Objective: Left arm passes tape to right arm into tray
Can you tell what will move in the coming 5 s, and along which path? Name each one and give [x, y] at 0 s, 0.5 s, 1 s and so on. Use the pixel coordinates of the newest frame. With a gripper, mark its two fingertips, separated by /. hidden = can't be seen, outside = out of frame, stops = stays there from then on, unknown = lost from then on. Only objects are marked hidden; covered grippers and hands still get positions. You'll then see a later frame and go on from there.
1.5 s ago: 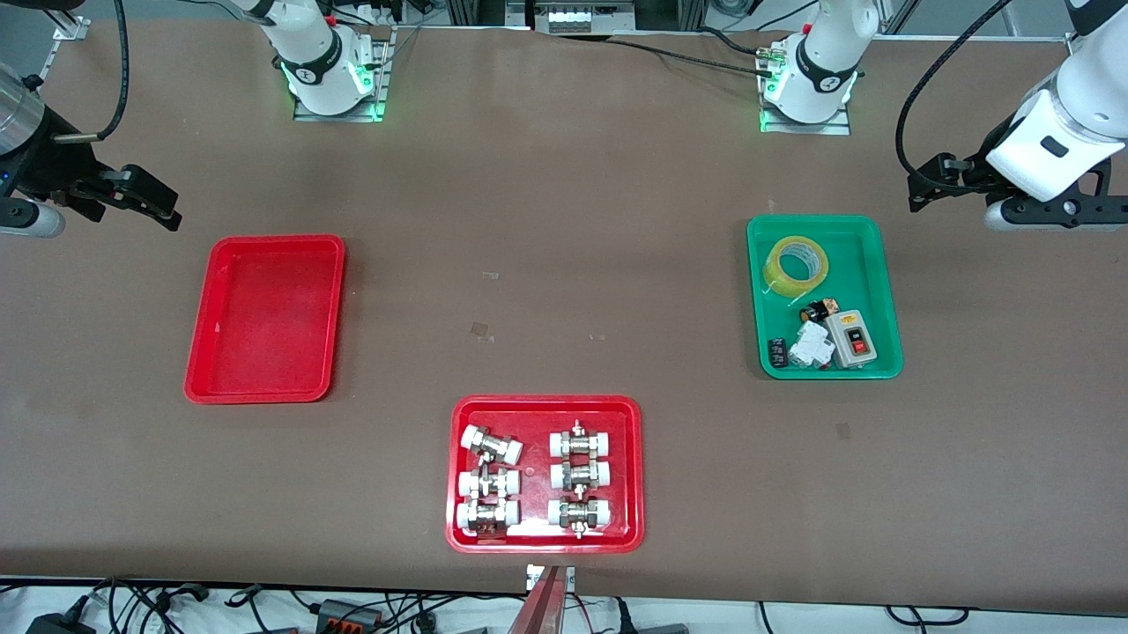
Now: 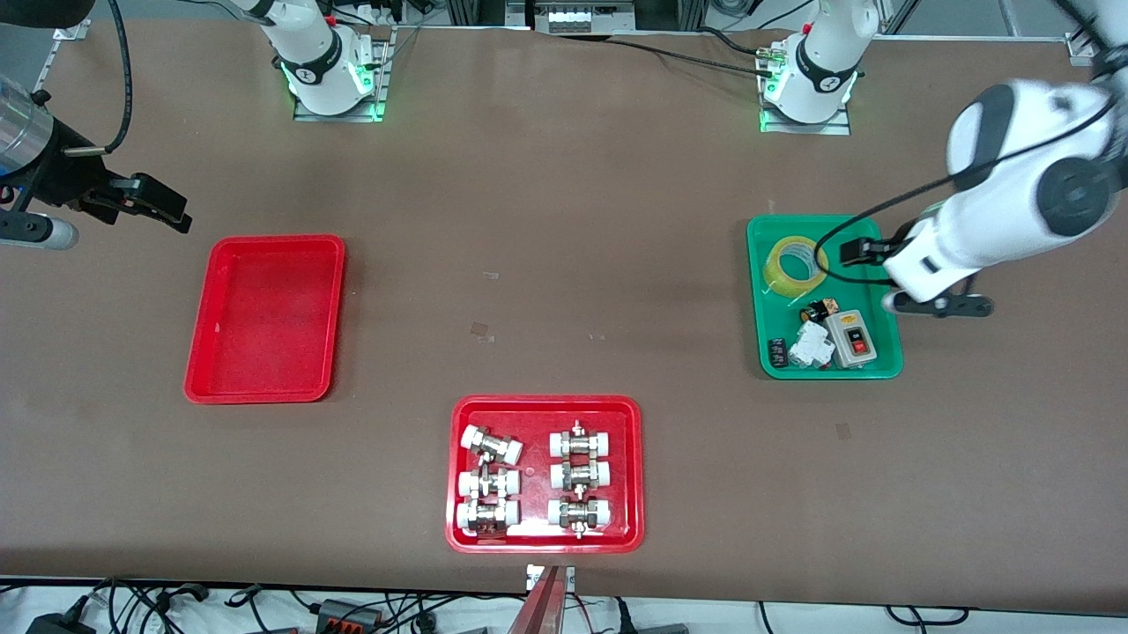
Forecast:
yellow tape roll: [795, 266] [795, 266] [795, 266] [795, 266] [795, 266] [797, 265] [805, 261] [801, 250] [702, 247] [549, 272] [490, 271]
robot's left gripper: [846, 261]/[904, 264] [798, 262]/[845, 265] [787, 264]/[832, 268] [788, 267]/[826, 270] [799, 268]/[835, 271] [815, 270]/[825, 271] [831, 258]/[841, 259] [829, 251]/[841, 253] [715, 239]/[728, 241] [566, 269]/[577, 269] [499, 264]/[509, 262]
robot's right gripper: [117, 218]/[184, 227] [119, 218]/[185, 226] [119, 218]/[185, 226] [114, 214]/[181, 223] [122, 212]/[190, 212] [125, 228]/[193, 227] [128, 230]/[195, 230] [131, 233]/[197, 232] [131, 233]/[197, 232] [131, 232]/[197, 232] [177, 229]/[235, 223]

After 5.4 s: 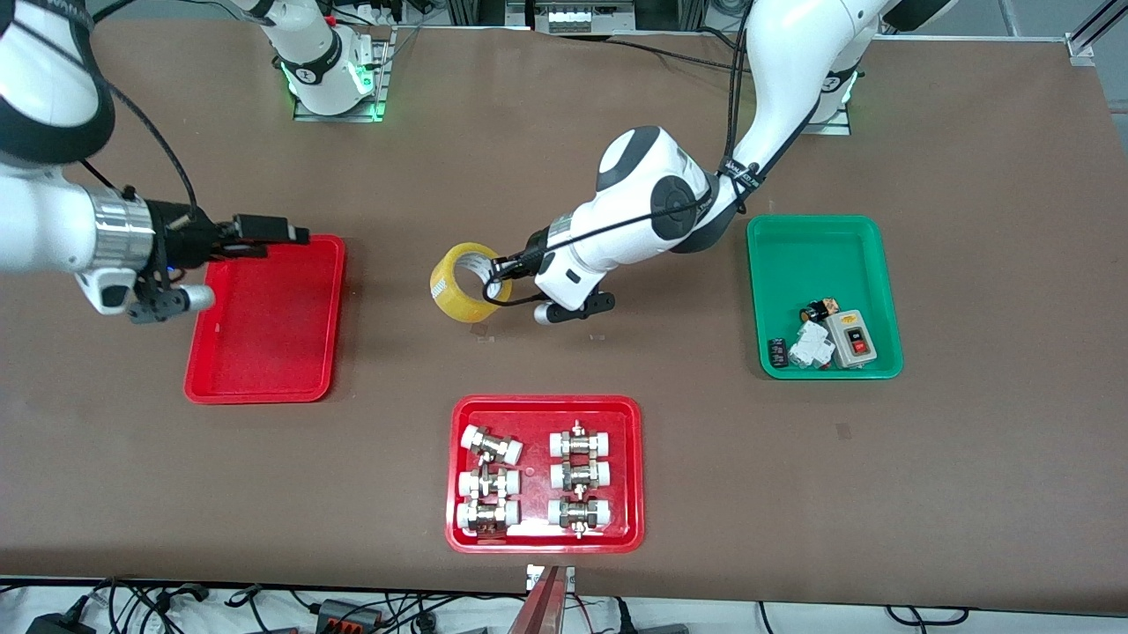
yellow tape roll: [469, 282] [466, 291] [464, 292] [465, 295] [465, 297] [465, 299] [430, 302] [351, 298] [304, 299] [292, 299] [273, 313]
robot's left gripper: [490, 277]/[500, 276] [488, 285]/[499, 284] [482, 287]/[493, 285] [485, 291]/[495, 289] [485, 292]/[495, 290] [482, 298]/[502, 293] [537, 338]/[586, 330] [655, 303]/[710, 311] [761, 255]/[825, 268] [817, 248]/[881, 265] [852, 236]/[915, 250]
robot's right gripper: [267, 250]/[306, 237] [346, 289]/[377, 275] [411, 300]/[445, 284] [426, 306]/[459, 289] [436, 306]/[456, 294] [436, 306]/[456, 295] [416, 310]/[435, 299] [319, 297]/[334, 286] [277, 298]/[286, 289] [271, 297]/[280, 287] [231, 329]/[253, 302]

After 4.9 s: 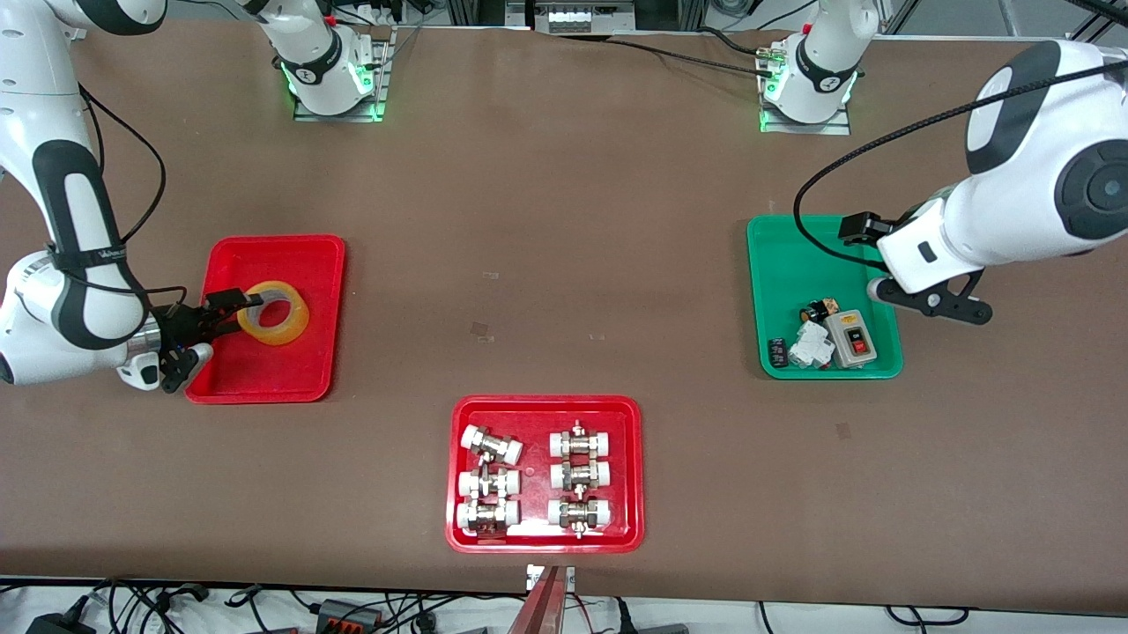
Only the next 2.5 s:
robot's left gripper: [848, 240]/[911, 256] [878, 237]/[943, 247] [932, 232]/[1002, 231] stops
robot's right gripper: [242, 321]/[261, 298] [204, 349]/[235, 317] [195, 325]/[242, 300] [145, 267]/[209, 251] [157, 218]/[221, 212] [144, 211]/[209, 209]

